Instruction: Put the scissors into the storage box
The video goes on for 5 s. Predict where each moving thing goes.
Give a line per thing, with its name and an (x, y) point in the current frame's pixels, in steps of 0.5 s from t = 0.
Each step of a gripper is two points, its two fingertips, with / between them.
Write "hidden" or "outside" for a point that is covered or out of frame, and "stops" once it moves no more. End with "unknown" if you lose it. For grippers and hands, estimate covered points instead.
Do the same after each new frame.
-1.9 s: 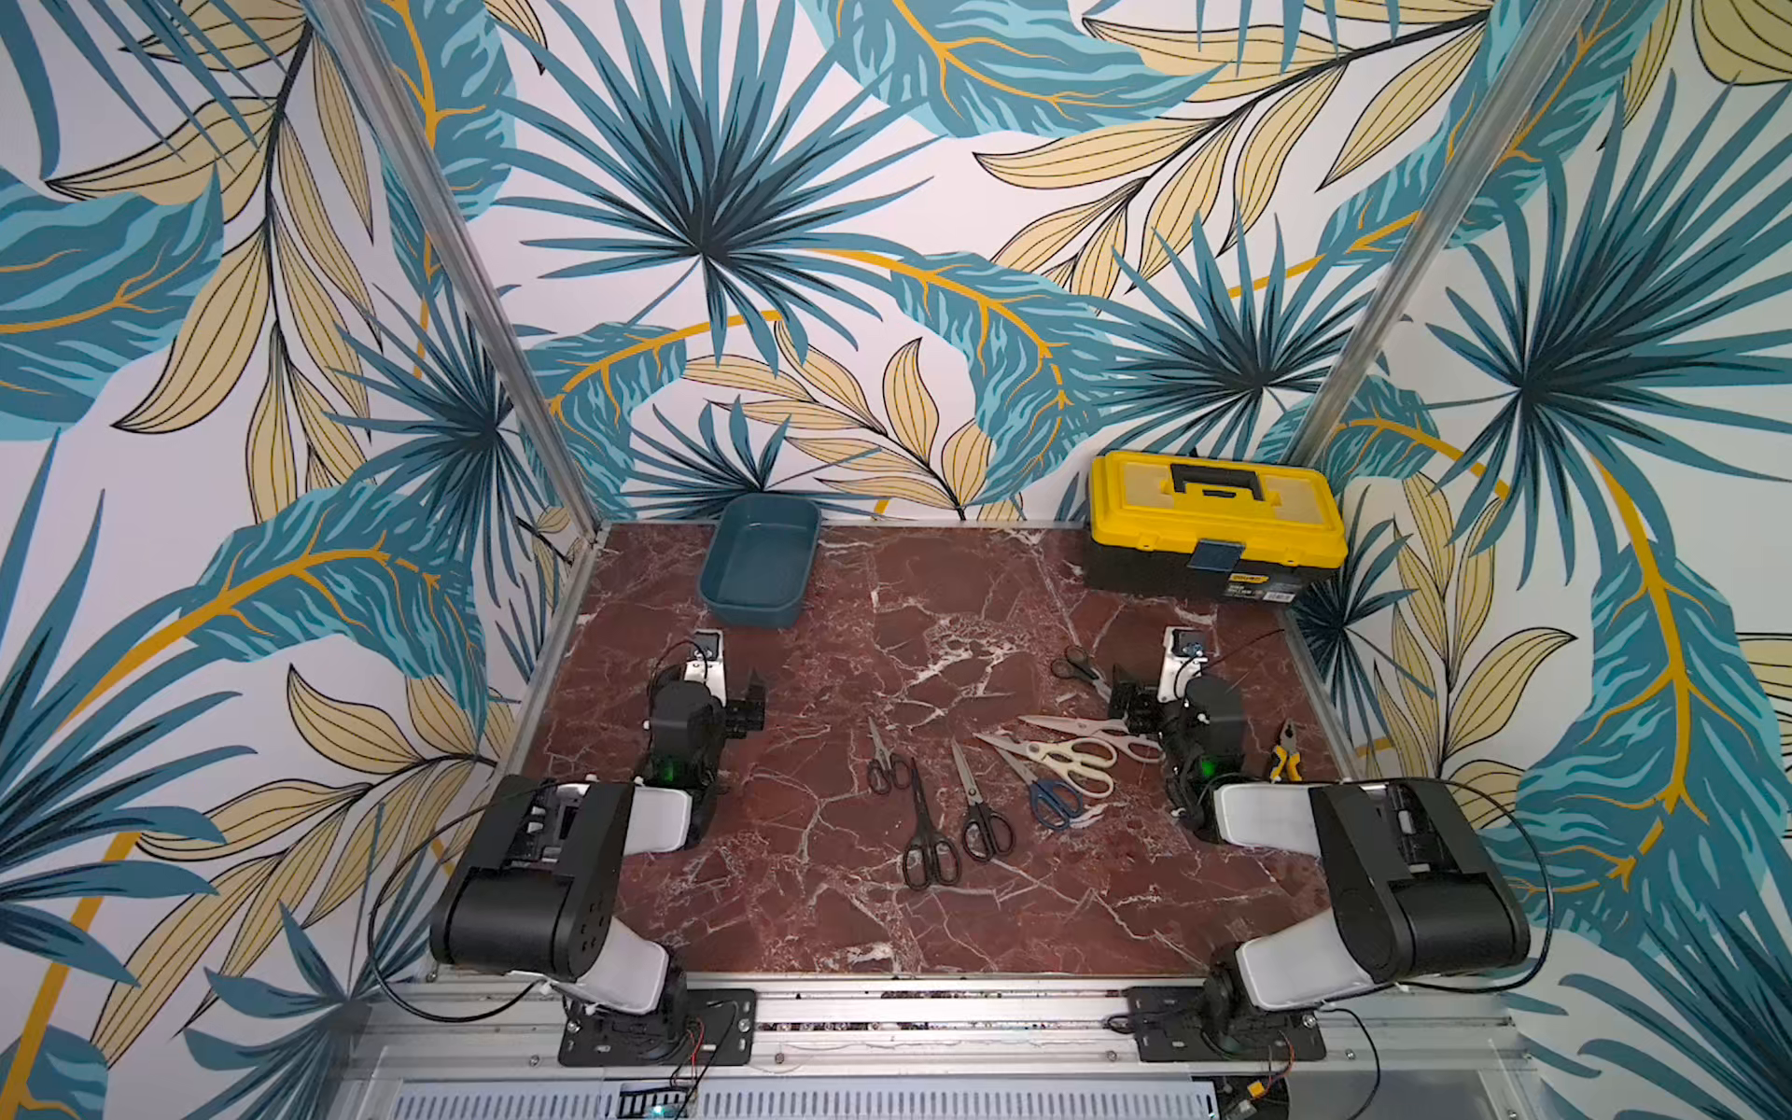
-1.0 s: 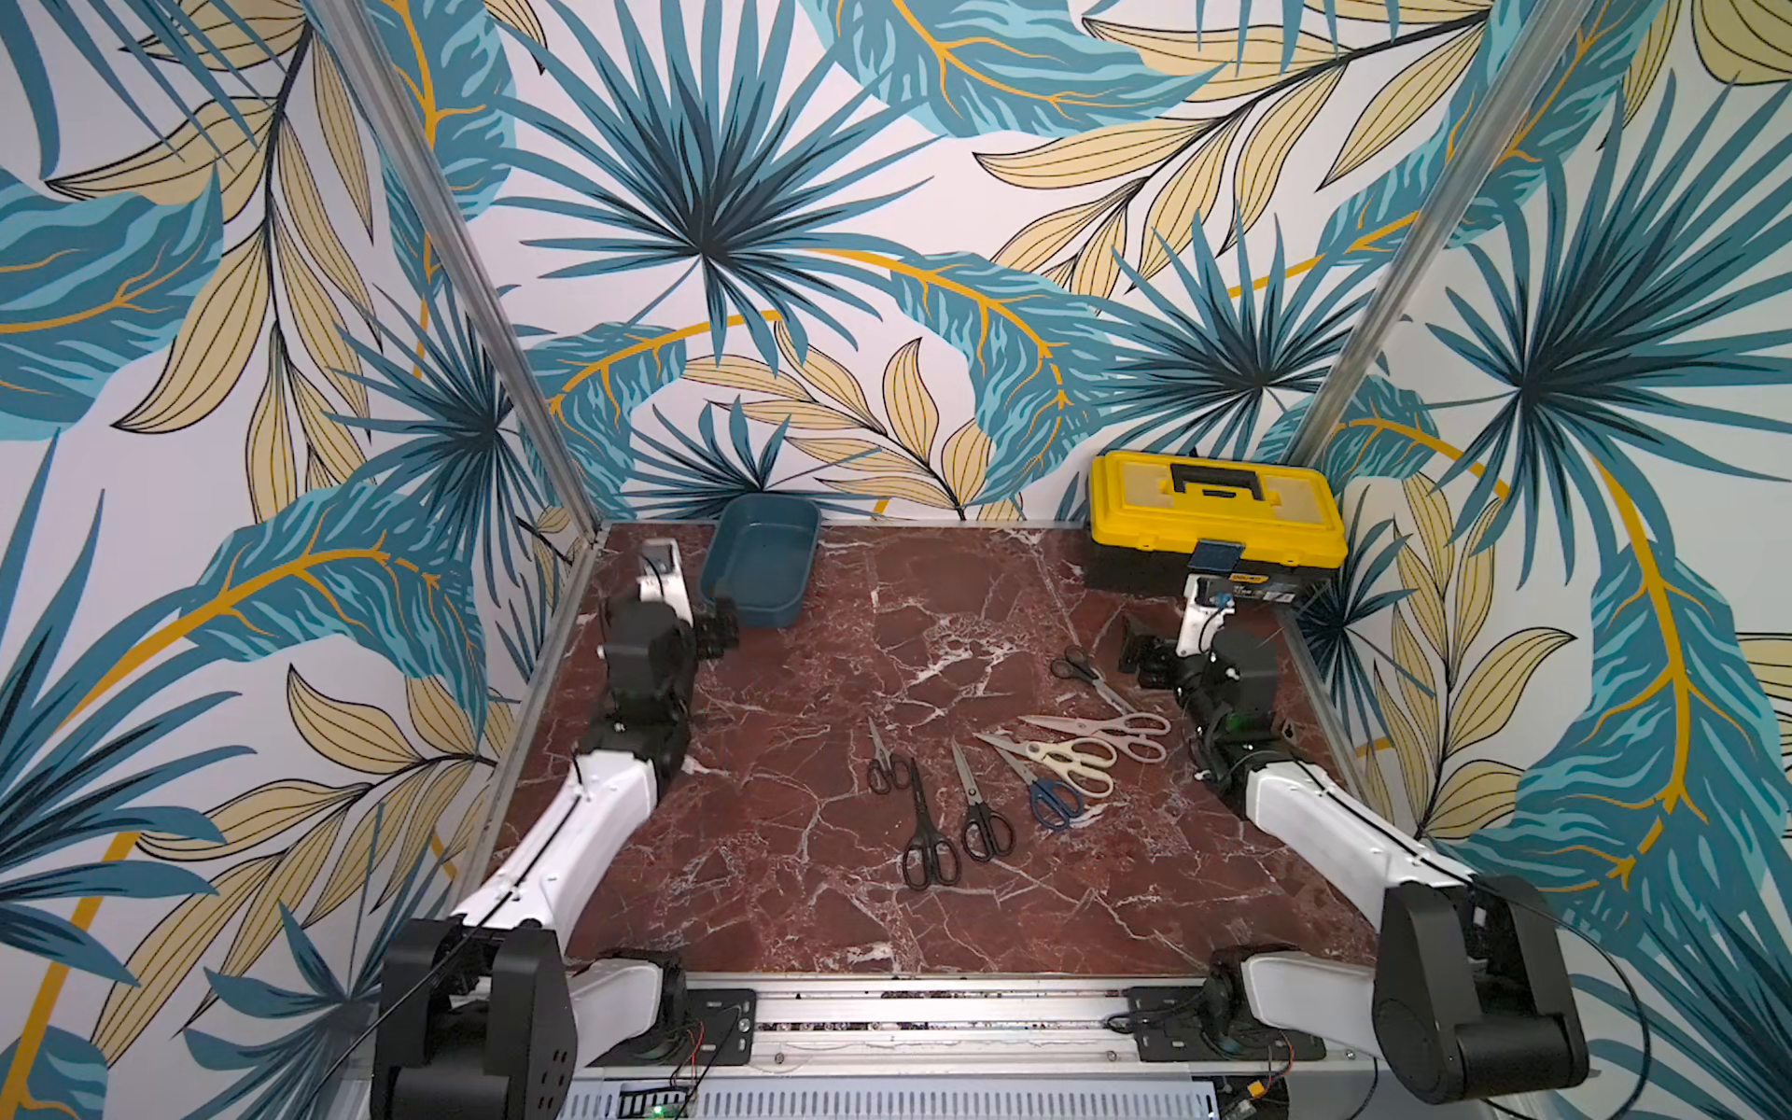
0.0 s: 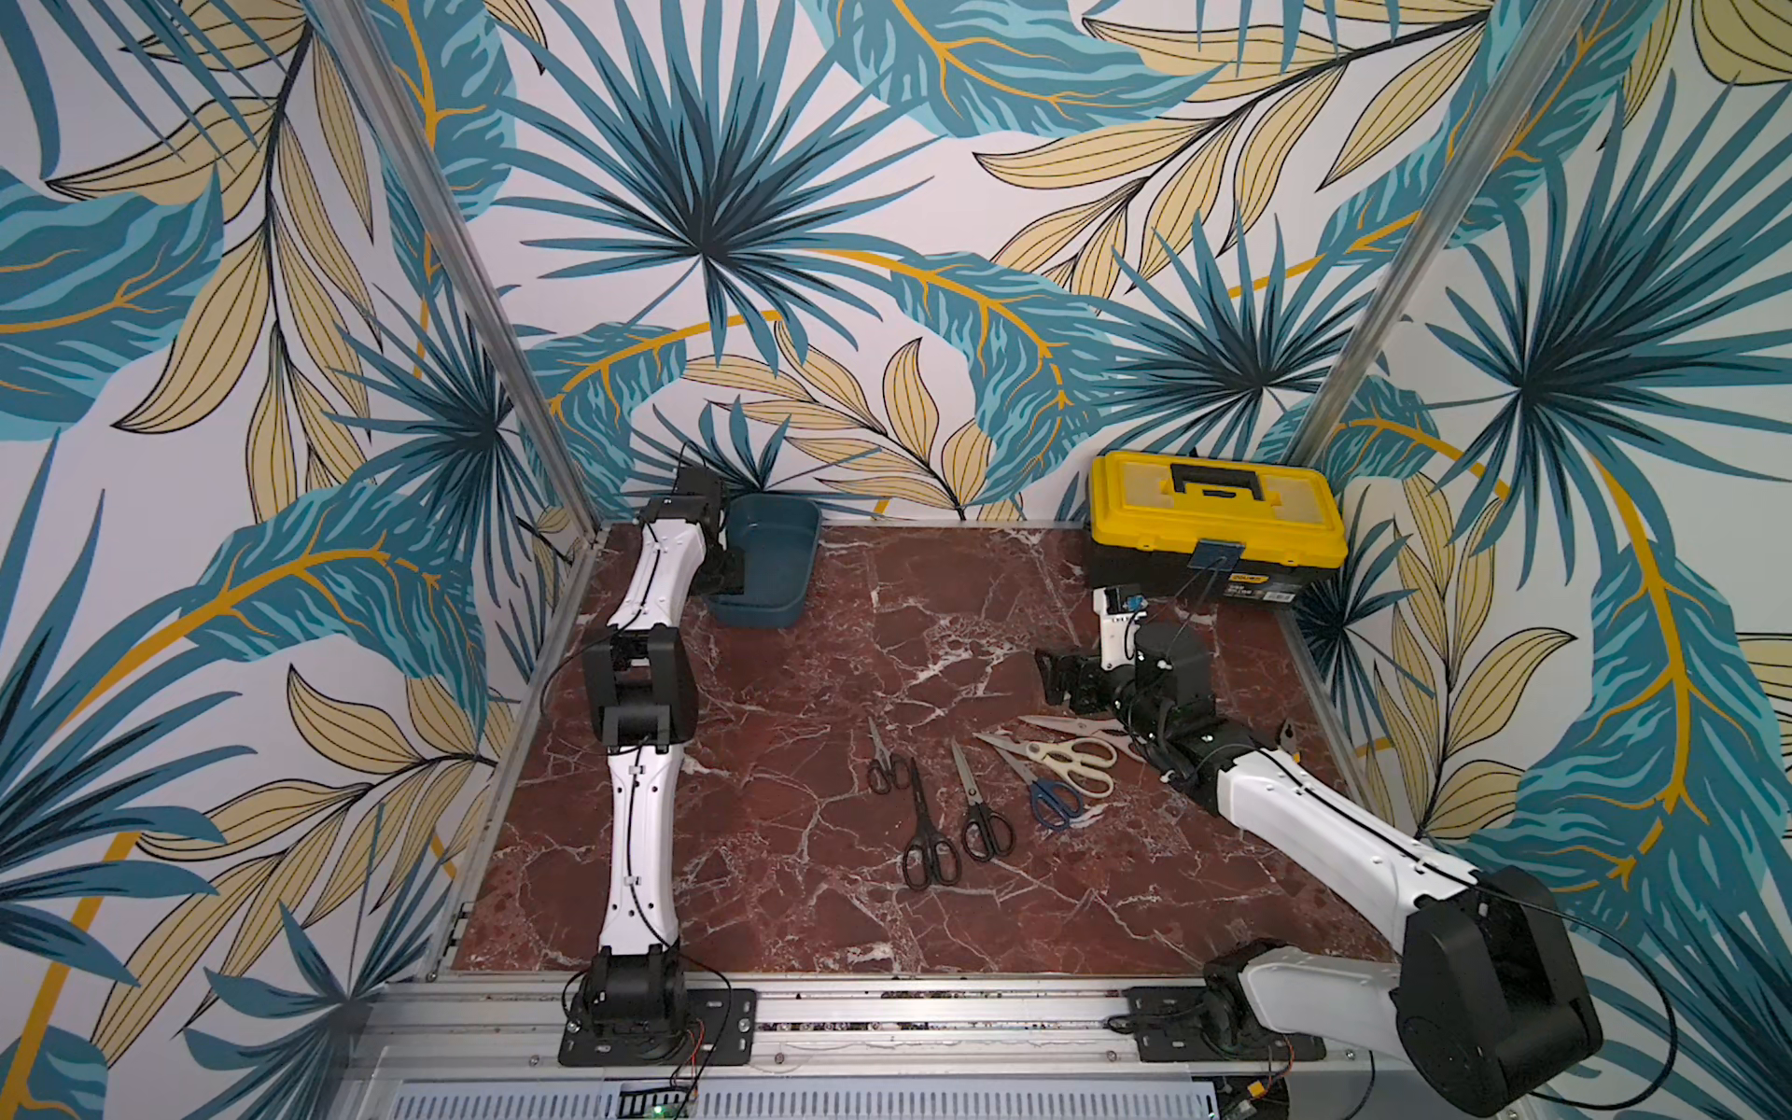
teal storage box: (762, 557) (766, 560) (767, 560) (765, 558) (773, 571) (790, 706) (787, 742) (802, 733) stops
left gripper: (742, 563)/(714, 582) (737, 563)/(712, 573) (731, 581)/(711, 587) (742, 582)/(718, 590) (739, 582)/(717, 591) (750, 735)/(726, 745) (753, 792)/(728, 801) (766, 779)/(741, 790) (778, 747)/(767, 779) (771, 734)/(772, 776) (777, 764)/(775, 806)
right gripper: (1039, 655)/(1047, 700) (1032, 658)/(1040, 700) (1030, 661)/(1039, 703) (1028, 658)/(1039, 703) (1030, 658)/(1039, 703) (1019, 700)/(1030, 743) (988, 750)/(1008, 795) (984, 768)/(1004, 813) (979, 763)/(994, 809) (953, 796)/(989, 829) (921, 825)/(972, 844)

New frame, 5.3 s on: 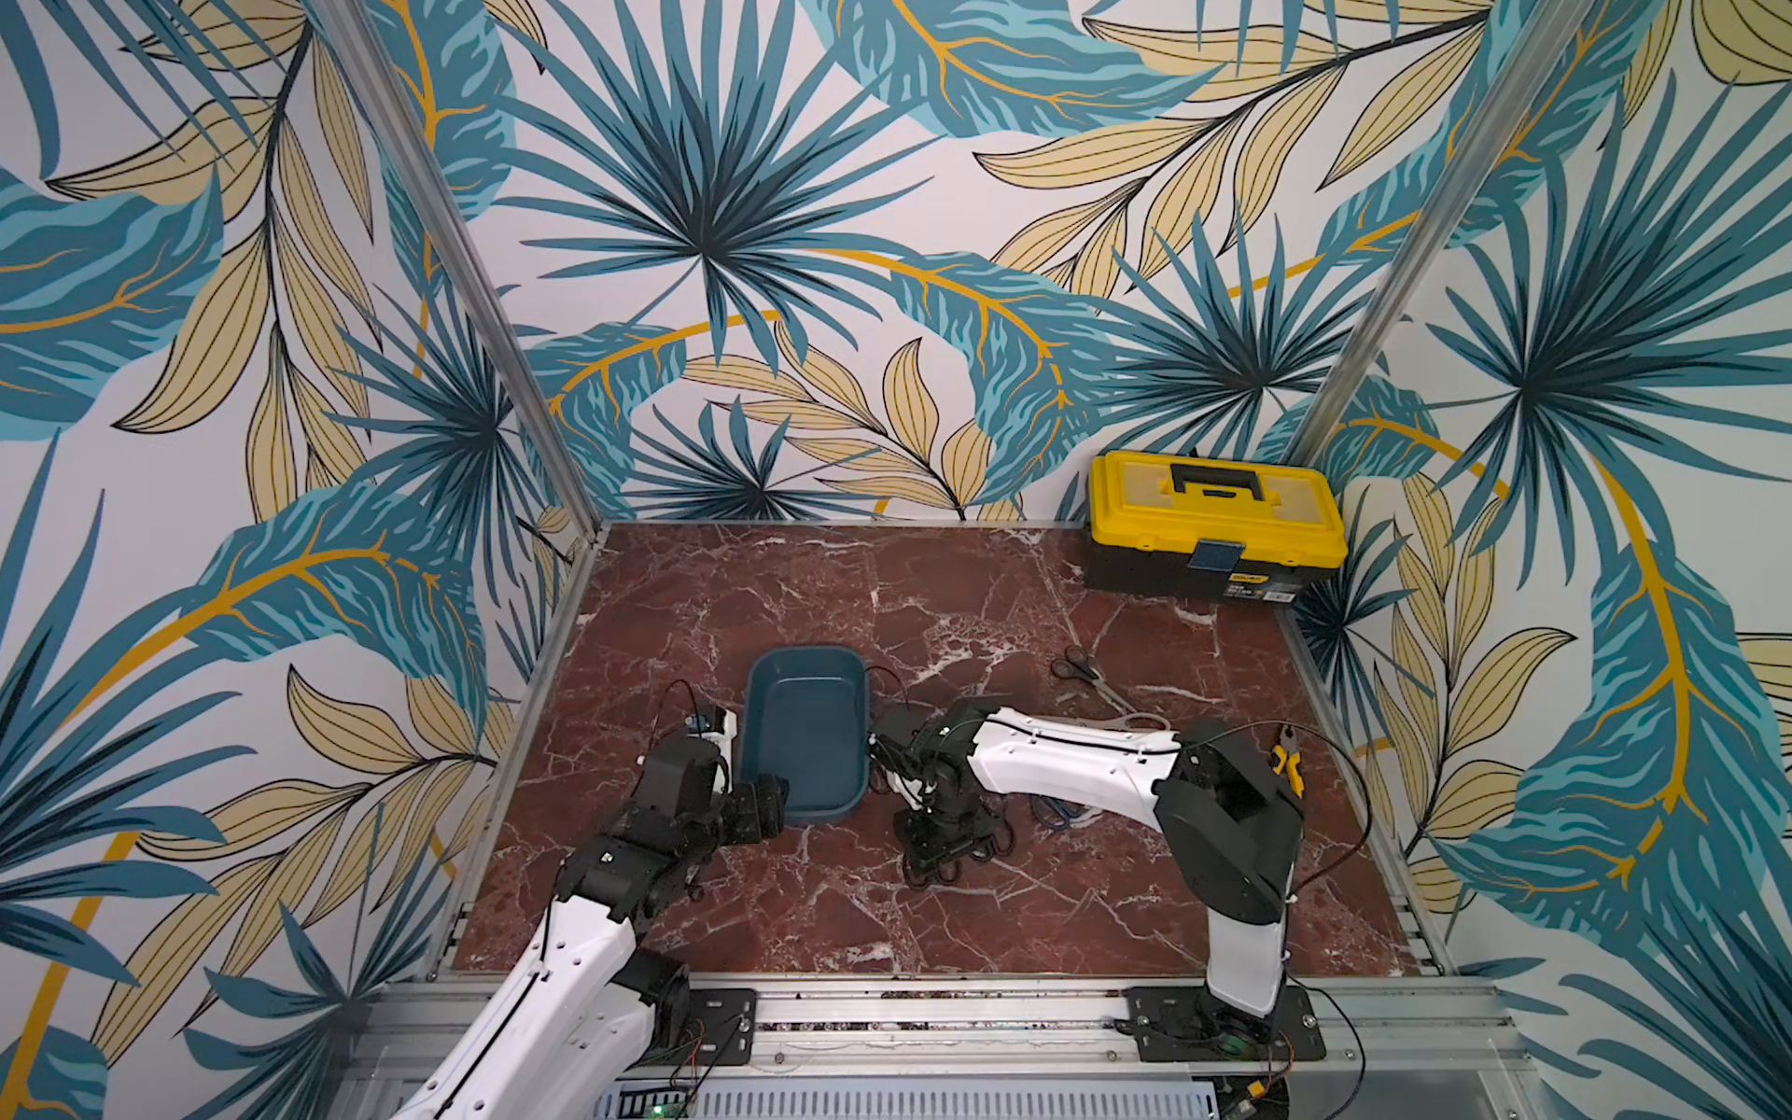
large all-black scissors: (927, 832) (929, 827) (933, 815) (910, 775) (841, 695) (808, 720) (796, 742) stops
left gripper: (784, 787)/(778, 829) (793, 785)/(788, 829) (798, 784)/(793, 829) (796, 782)/(791, 829) (781, 779)/(777, 829) (761, 781)/(764, 831) (753, 777)/(758, 829) (780, 761)/(779, 809) (944, 701)/(896, 710) (986, 739)/(933, 737) (959, 737)/(906, 736)
right gripper: (904, 837)/(960, 848) (908, 835)/(949, 837) (918, 824)/(946, 821) (902, 784)/(924, 779) (837, 706)/(860, 703) (799, 728)/(822, 728) (787, 746)/(810, 746) (815, 743)/(861, 752) (1014, 734)/(1020, 774) (1096, 773)/(1090, 820) (1093, 757)/(1085, 802)

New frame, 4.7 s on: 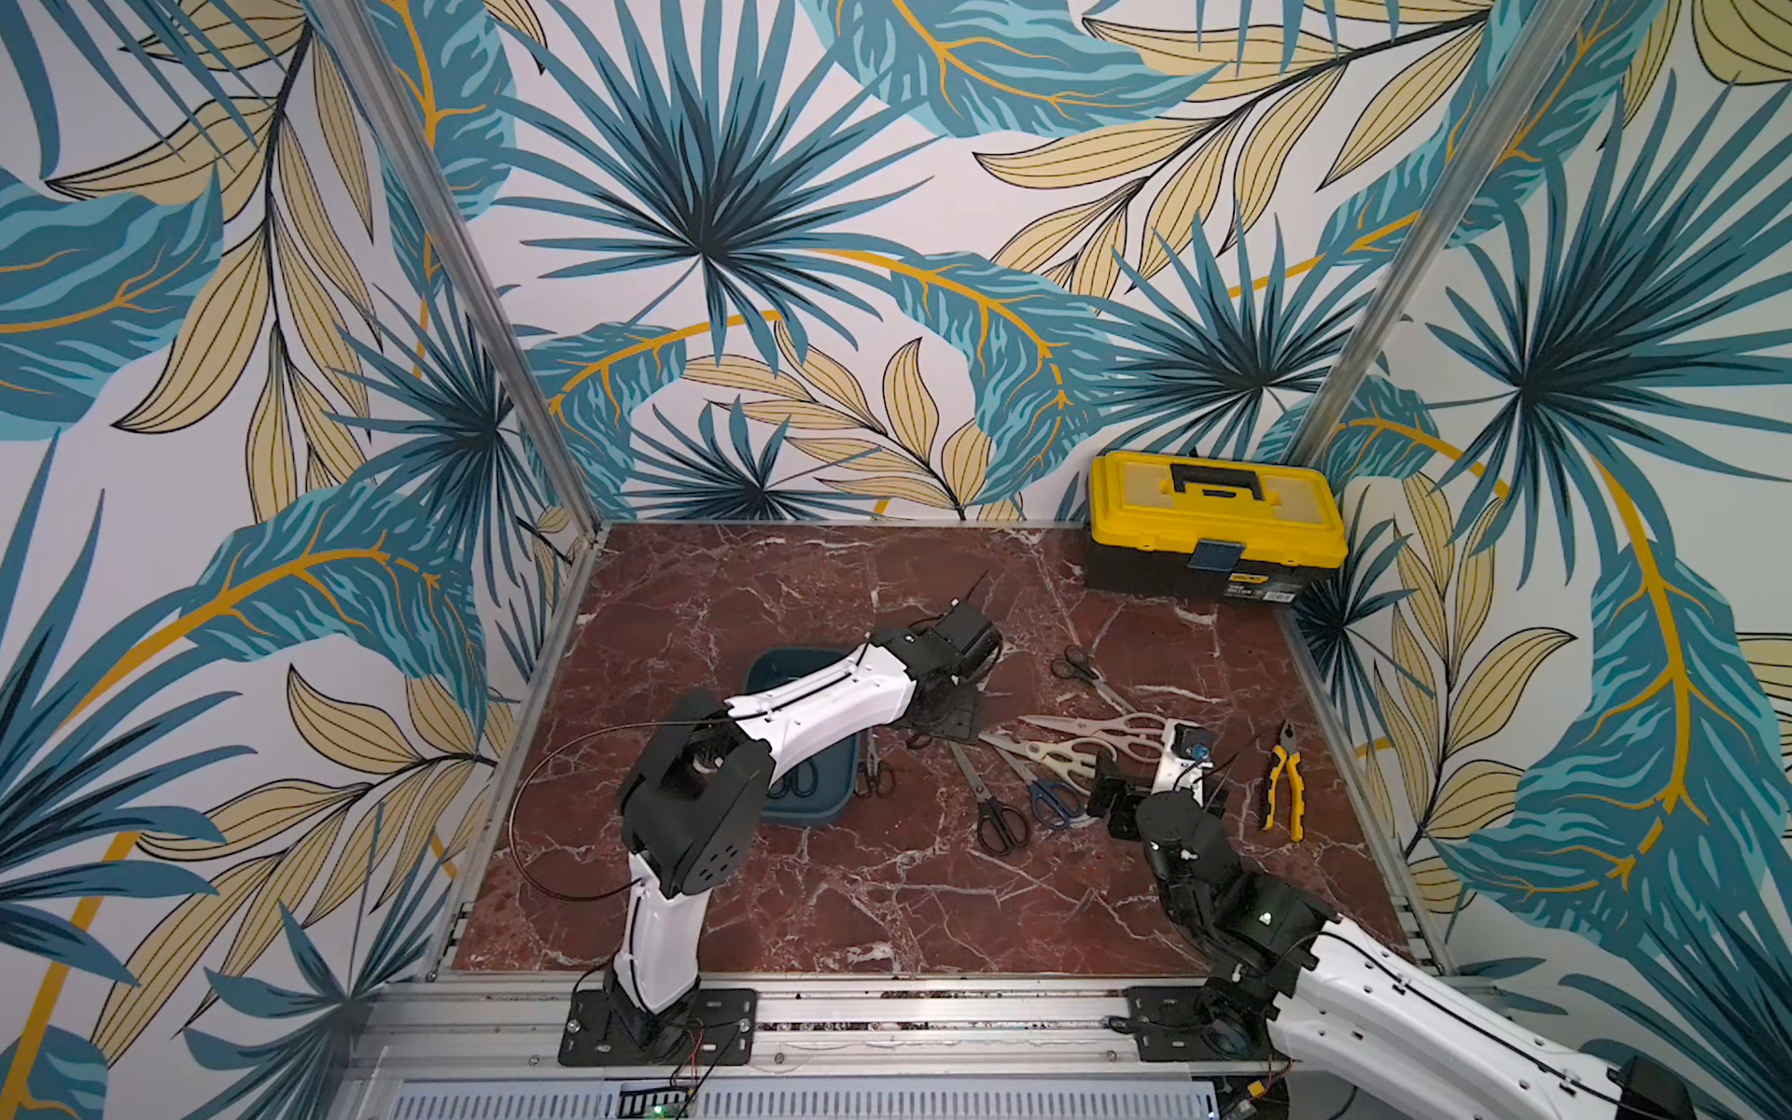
black-handled scissors with silver blades: (991, 806) (991, 806) (991, 806) (992, 805) (994, 804) (977, 790) (961, 776) (958, 773) (939, 726) (895, 708) (843, 731)
left gripper: (972, 739)/(918, 736) (971, 753)/(916, 750) (1004, 793)/(944, 785) (1016, 809)/(957, 801) (1022, 819)/(968, 811) (1000, 805)/(960, 800) (976, 787)/(950, 785) (972, 784)/(949, 781) (953, 739)/(931, 736) (909, 721)/(887, 719) (857, 743)/(835, 740)
right gripper: (1098, 767)/(1095, 815) (1096, 753)/(1087, 797) (1107, 746)/(1096, 789) (1109, 745)/(1098, 787) (1109, 745)/(1098, 787) (1109, 745)/(1098, 787) (1104, 745)/(1093, 787) (1100, 745)/(1087, 787) (1082, 748)/(1073, 797) (1057, 759)/(1056, 811) (1035, 773)/(1042, 824)

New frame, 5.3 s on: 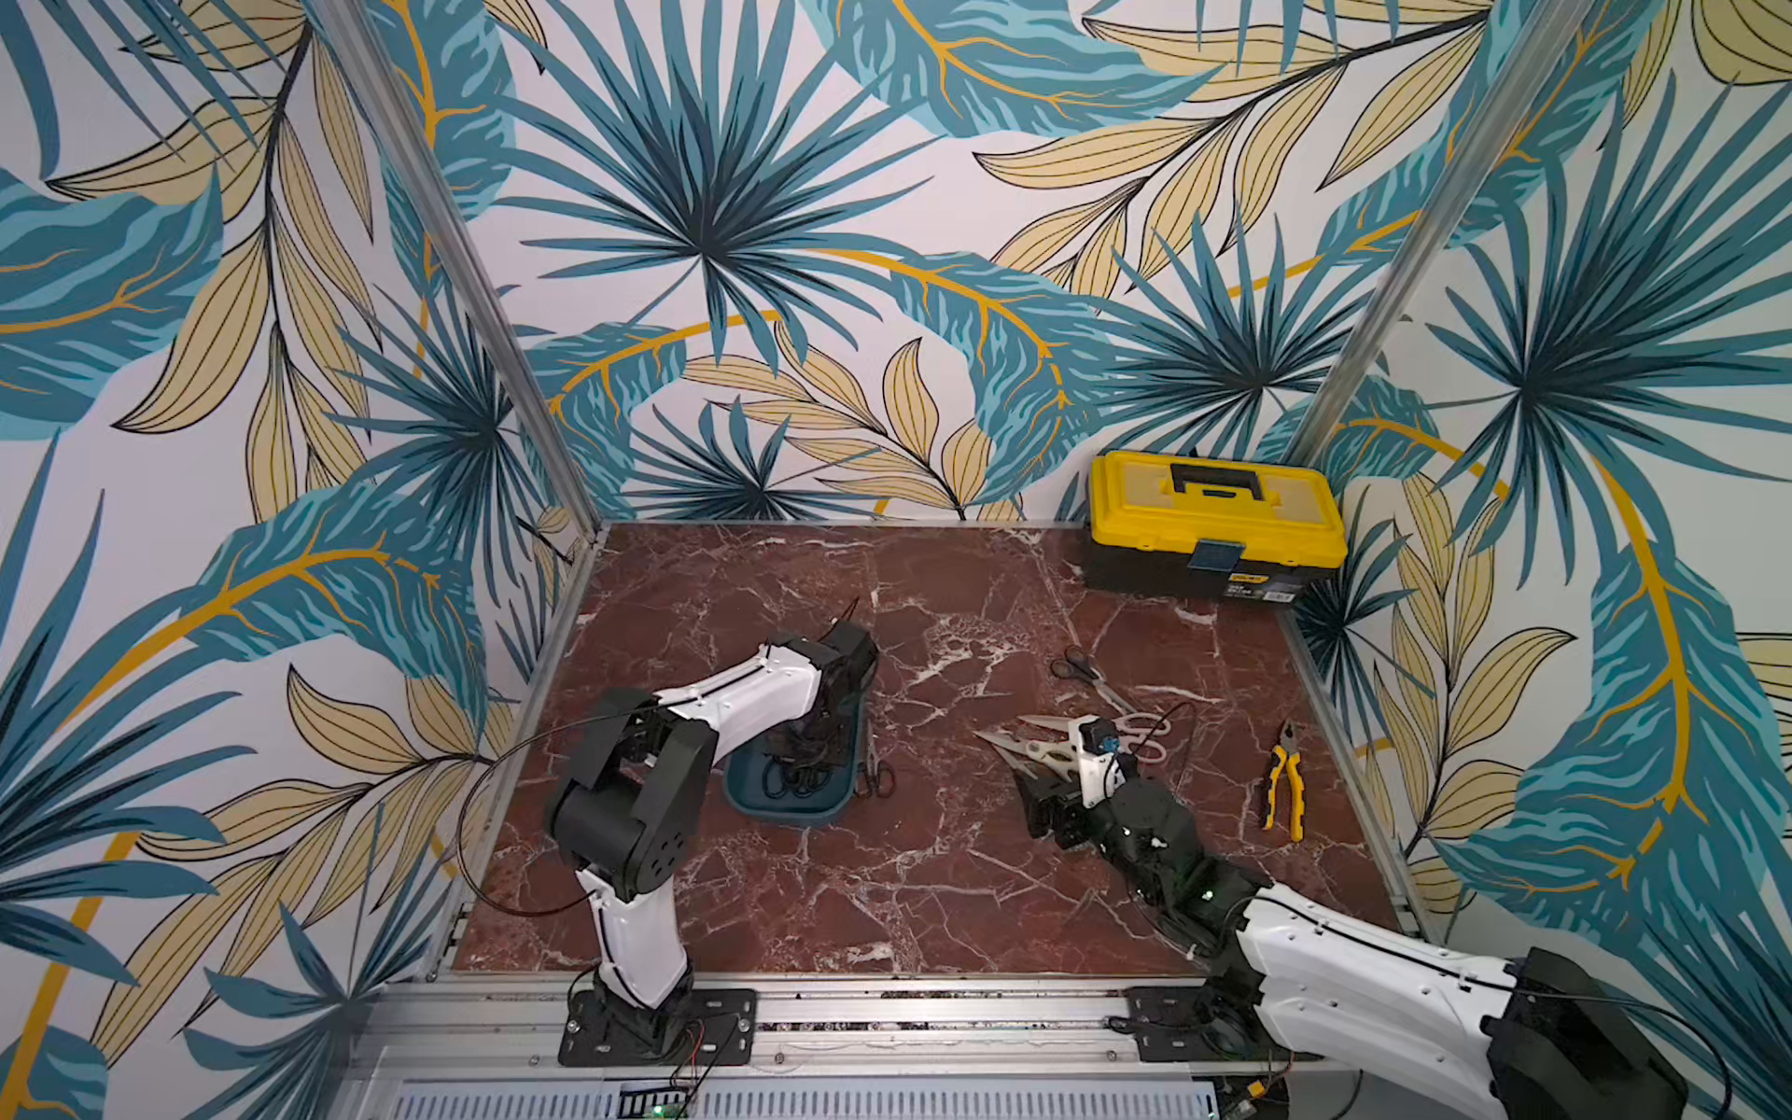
small black scissors: (874, 764) (874, 764) (874, 764) (874, 764) (874, 764) (873, 764) (871, 764) (875, 760) (880, 753) (882, 731) (837, 720)
left gripper: (826, 756)/(804, 753) (884, 740)/(829, 736) (934, 744)/(876, 739) (913, 763)/(859, 760) (907, 772)/(857, 768) (905, 778)/(860, 773) (898, 778)/(865, 773) (896, 774)/(873, 772) (899, 767)/(880, 764) (901, 745)/(882, 743) (856, 733)/(836, 730)

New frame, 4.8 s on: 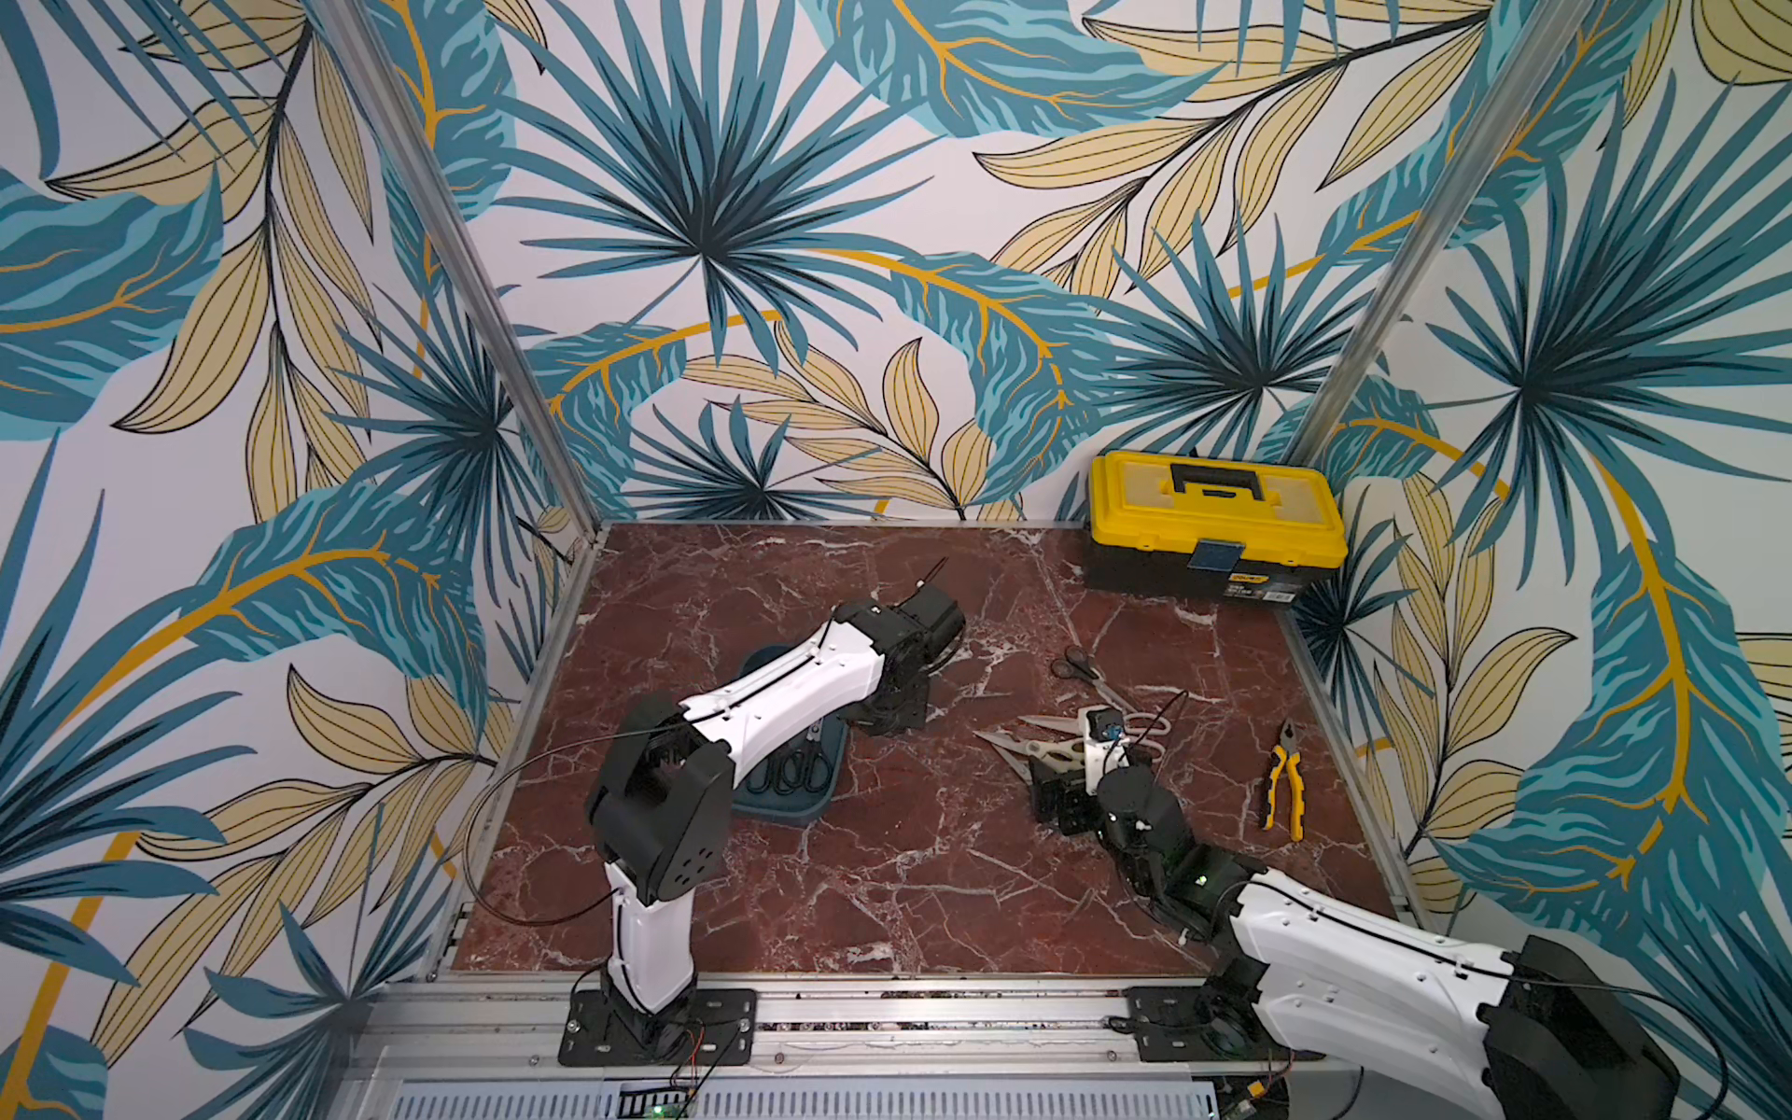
teal storage box: (784, 731) (784, 731) (787, 731) (839, 730) (851, 728) stops
large all-black scissors: (778, 748) (778, 748) (778, 748) (831, 750) (841, 748) stops
black-handled scissors with silver blades: (806, 748) (806, 748) (806, 748) (859, 741) (869, 740) stops
small black scissors: (876, 711) (778, 734) (812, 745) (856, 732) (866, 738) stops
left gripper: (896, 725)/(876, 722) (795, 745)/(776, 742) (832, 756)/(812, 753) (877, 740)/(856, 738) (894, 743)/(864, 740) (913, 734)/(860, 728) (890, 734)/(885, 778) (874, 803)/(851, 851) (867, 818)/(844, 861) stops
right gripper: (1030, 770)/(1039, 820) (1030, 770)/(1039, 820) (1030, 770)/(1039, 820) (1030, 770)/(1039, 820) (1031, 767)/(1039, 817) (1033, 750)/(1039, 798) (1070, 706)/(1070, 750) (1084, 739)/(1086, 784) (1053, 749)/(1063, 791) (1036, 764)/(1053, 804) (1024, 774)/(1050, 804)

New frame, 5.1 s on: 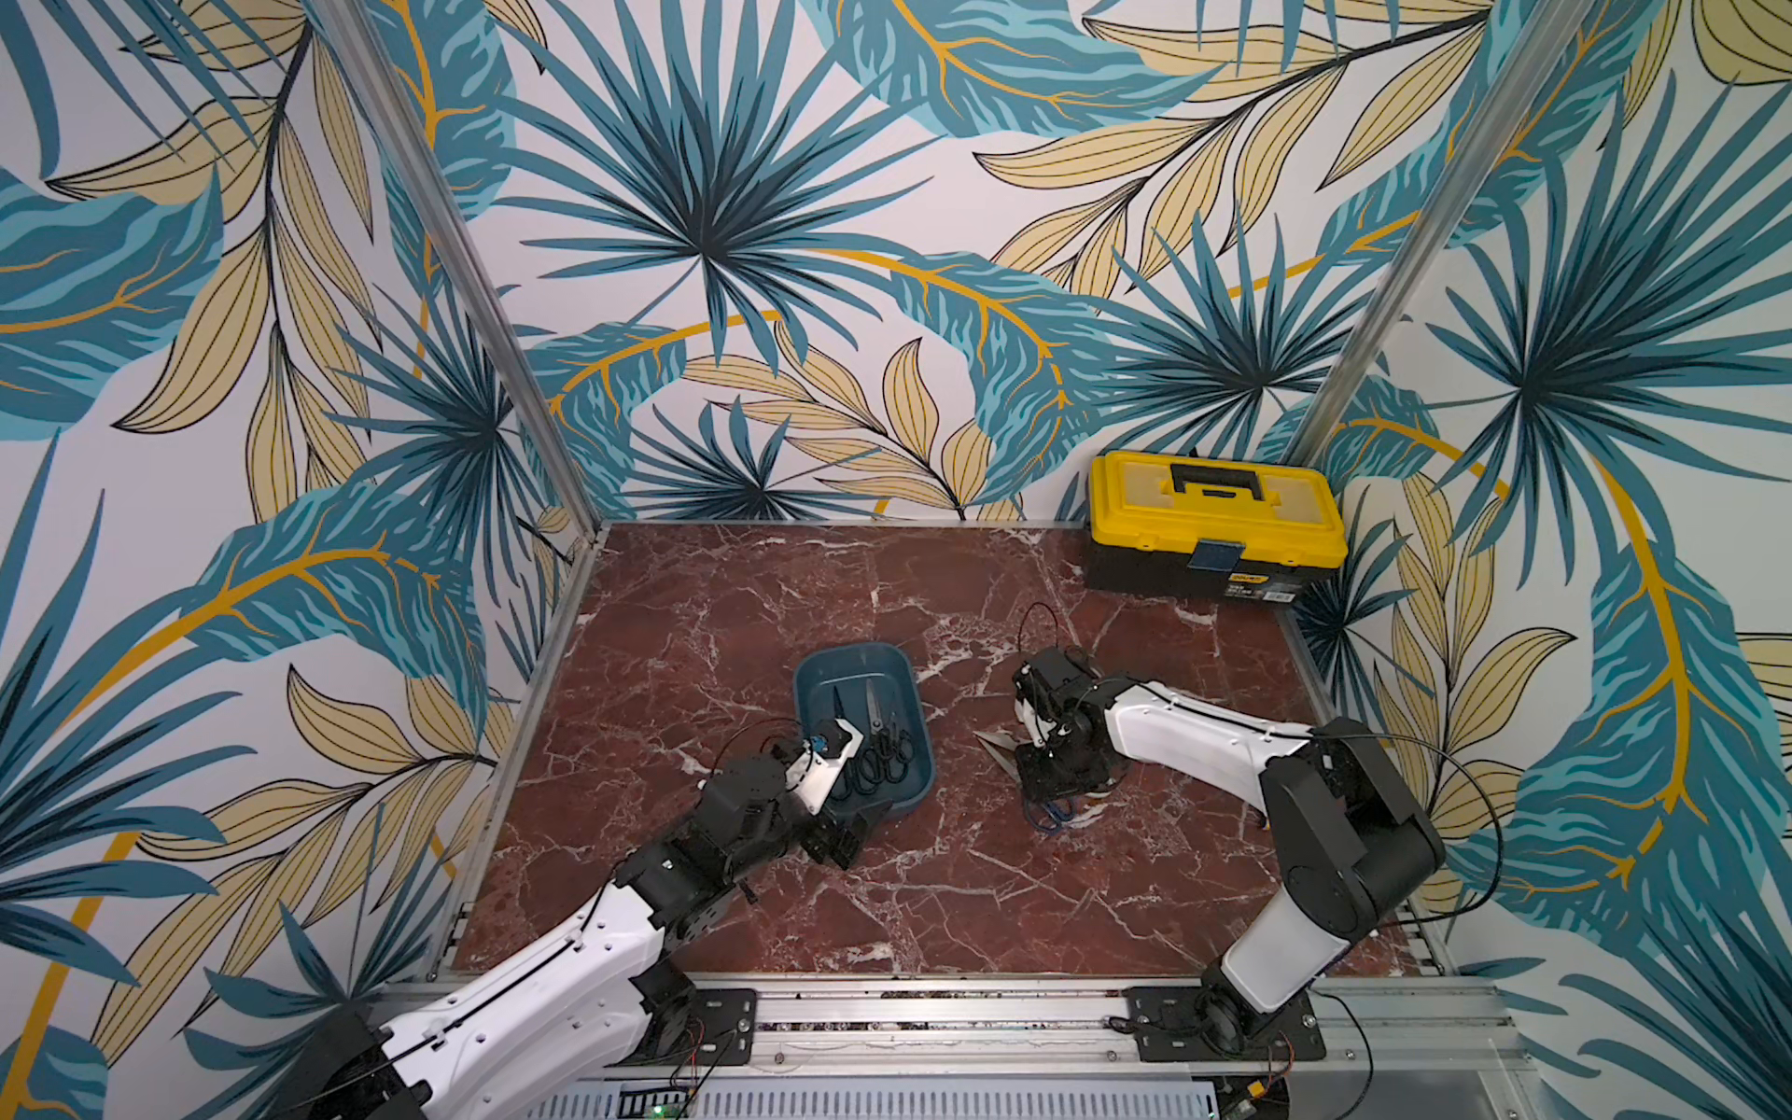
blue-handled scissors: (1039, 798) (1031, 811) (1030, 817) (1028, 818) (1018, 796) (923, 716) (885, 734) stops
left gripper: (865, 823)/(843, 862) (865, 823)/(843, 862) (865, 823)/(843, 862) (865, 823)/(843, 862) (861, 822)/(840, 861) (843, 818)/(827, 857) (834, 820)/(820, 860) (856, 824)/(834, 866) (895, 848)/(857, 890) stops
right gripper: (1022, 776)/(1050, 804) (1019, 797)/(1050, 822) (1022, 814)/(1047, 831) (1028, 825)/(1048, 836) (1011, 801)/(1030, 809) (924, 730)/(941, 734) (888, 735)/(907, 743) (950, 691)/(968, 727) (1061, 715)/(1075, 751) (1045, 736)/(1062, 768) (1036, 759)/(1056, 781)

